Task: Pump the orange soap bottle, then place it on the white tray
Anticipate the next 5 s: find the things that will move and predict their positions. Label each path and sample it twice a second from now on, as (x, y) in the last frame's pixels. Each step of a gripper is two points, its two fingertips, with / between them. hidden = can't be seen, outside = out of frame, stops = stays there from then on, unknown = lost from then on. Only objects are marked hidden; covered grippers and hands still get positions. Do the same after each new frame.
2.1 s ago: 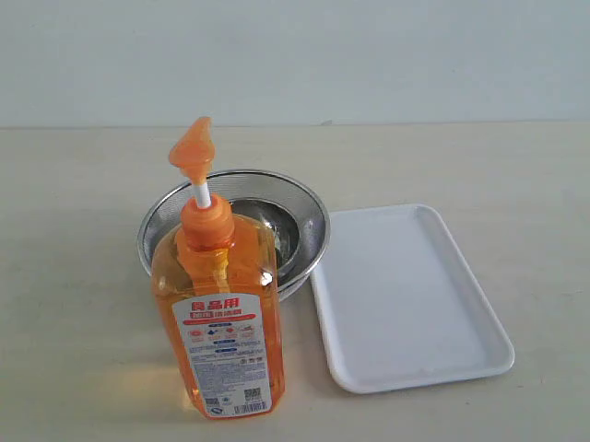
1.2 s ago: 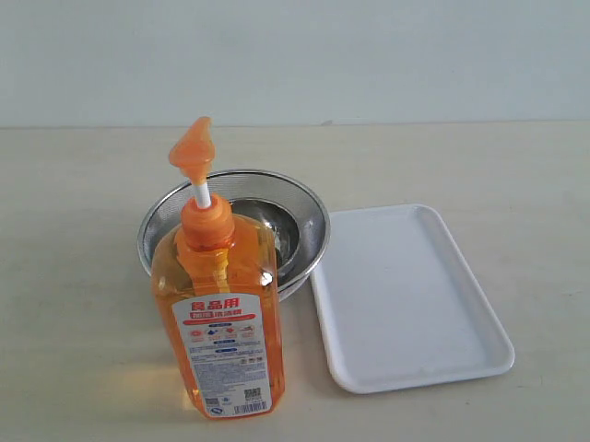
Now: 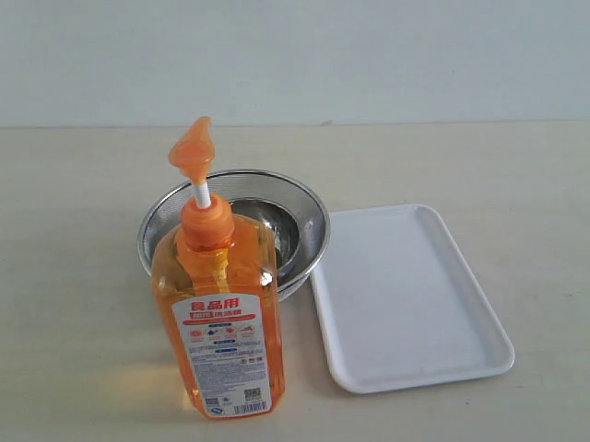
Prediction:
robot's left gripper: outside outside outside outside outside (3, 89)/(6, 93) outside (24, 170)/(28, 172) (113, 249)/(116, 254) (110, 219)/(141, 254) (143, 193)/(191, 247)

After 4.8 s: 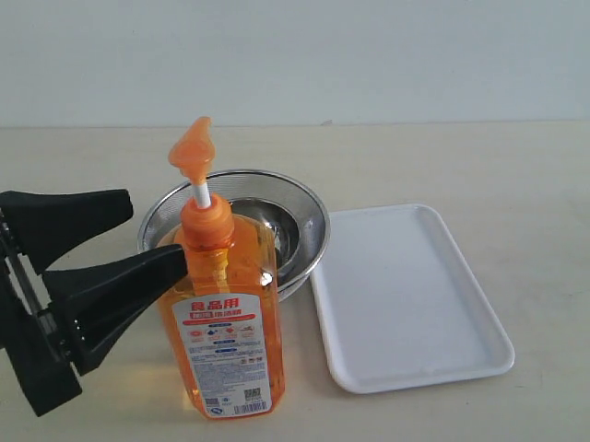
orange soap pump bottle: (219, 295) (219, 295) (219, 295) (217, 289) (199, 287) (119, 270) (60, 227) (37, 208) (56, 191) (71, 195) (69, 203)
robot's left gripper: (127, 199)/(177, 252) (170, 181)/(218, 229) (198, 185)/(246, 228) (215, 190)/(241, 214) (200, 190)/(226, 216) (103, 153)/(137, 176) outside/(27, 111) outside/(0, 97) outside/(45, 85) (5, 107)/(47, 103) (6, 114)/(49, 110)

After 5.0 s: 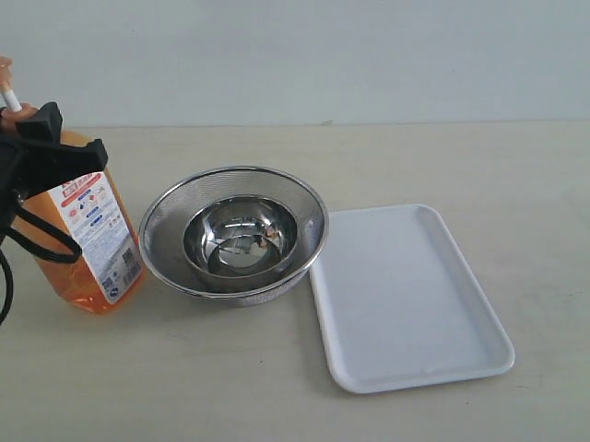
orange soap pump bottle: (69, 203) (74, 200) (74, 200) (74, 200) (74, 200) (78, 195) (79, 194) (79, 192) (82, 191) (86, 189) (90, 187)
robot's left gripper: (6, 114)/(49, 110) outside/(75, 108) outside/(50, 126) outside/(74, 151) outside/(88, 164) (7, 176)/(108, 190) (4, 195)/(103, 204) (10, 181)/(101, 184) (54, 180)/(137, 185) (67, 179)/(125, 183) (72, 171)/(130, 186)

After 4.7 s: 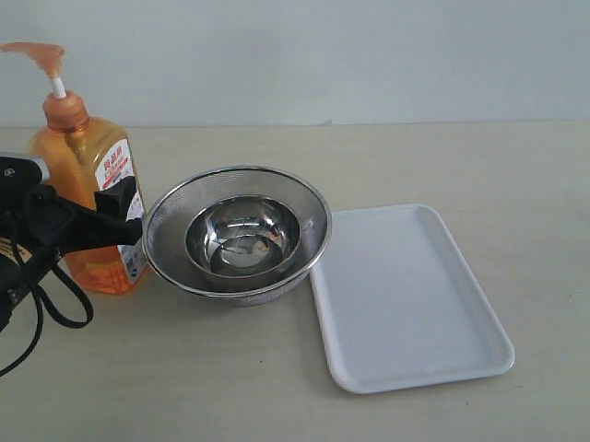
orange soap pump bottle: (88, 187) (91, 187) (94, 186) (96, 186) (95, 186) (95, 186) (96, 186) (96, 186) stops
robot's left gripper: (69, 176)/(127, 184) (72, 168)/(131, 188) (77, 168)/(134, 191) (78, 168)/(135, 192) (78, 168)/(135, 191) (78, 169)/(135, 190) (78, 168)/(135, 191) (78, 167)/(135, 192) (79, 167)/(135, 193) (79, 167)/(135, 193) (86, 166)/(140, 196)
robot's right gripper: outside outside outside outside outside outside outside outside (218, 8)/(219, 7) outside (48, 37)/(50, 37)

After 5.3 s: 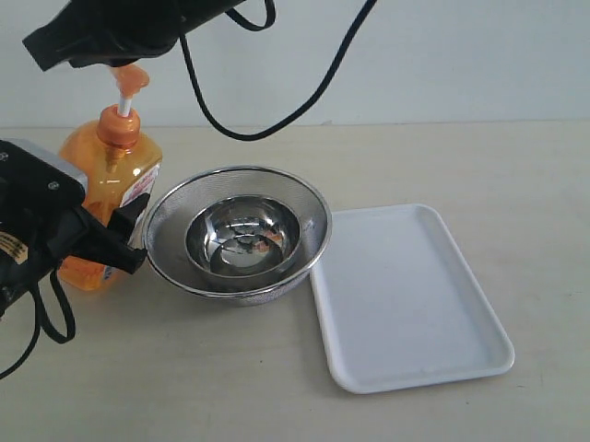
orange soap pump bottle: (103, 187) (105, 188) (103, 188) (100, 188) (100, 188) (100, 188) (100, 188) (100, 187) (100, 187) (93, 186) (91, 186)
robot's left gripper: (86, 166)/(141, 197) (87, 166)/(141, 197) (84, 166)/(138, 196) (82, 166)/(137, 196) (82, 166)/(137, 196) (82, 166)/(137, 196) (83, 166)/(137, 197) (86, 166)/(140, 198) (84, 166)/(138, 198) (76, 165)/(131, 196) (74, 166)/(129, 196)
robot's right gripper: (67, 49)/(69, 49) (121, 48)/(122, 48) (159, 71)/(159, 71) (159, 52)/(160, 52) (158, 56)/(158, 56) (159, 81)/(159, 81) (127, 5)/(127, 5) (121, 64)/(121, 64) (126, 81)/(126, 81) (121, 93)/(121, 93) (123, 104)/(123, 104)

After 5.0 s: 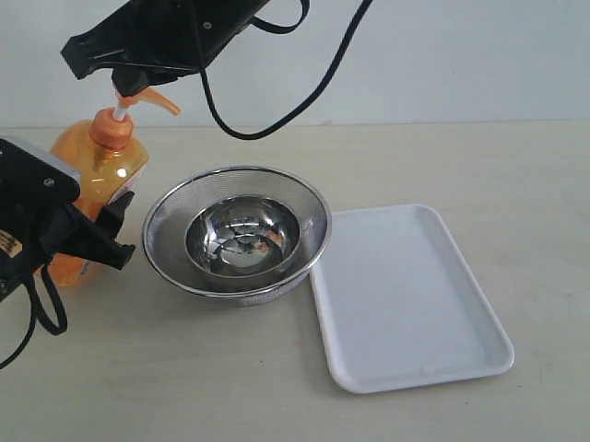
orange soap pump bottle: (91, 186) (92, 186) (107, 187) (109, 187) (103, 186) (106, 186) (110, 186) (110, 186) (110, 186) (100, 185) (93, 186)
robot's left gripper: (74, 166)/(129, 196) (74, 166)/(129, 196) (89, 165)/(142, 197) (93, 165)/(146, 197) (88, 164)/(141, 195) (91, 163)/(144, 195) (93, 163)/(146, 196) (93, 163)/(146, 196) (93, 163)/(146, 196) (87, 163)/(140, 194) (79, 163)/(133, 194)
robot's right gripper: (123, 104)/(123, 104) (125, 107)/(125, 107) (141, 79)/(141, 79) (140, 32)/(141, 32) (139, 90)/(139, 90) (137, 38)/(137, 38) (167, 73)/(167, 73) (176, 61)/(176, 61) (133, 51)/(133, 51) (125, 89)/(125, 89) (124, 108)/(124, 108)

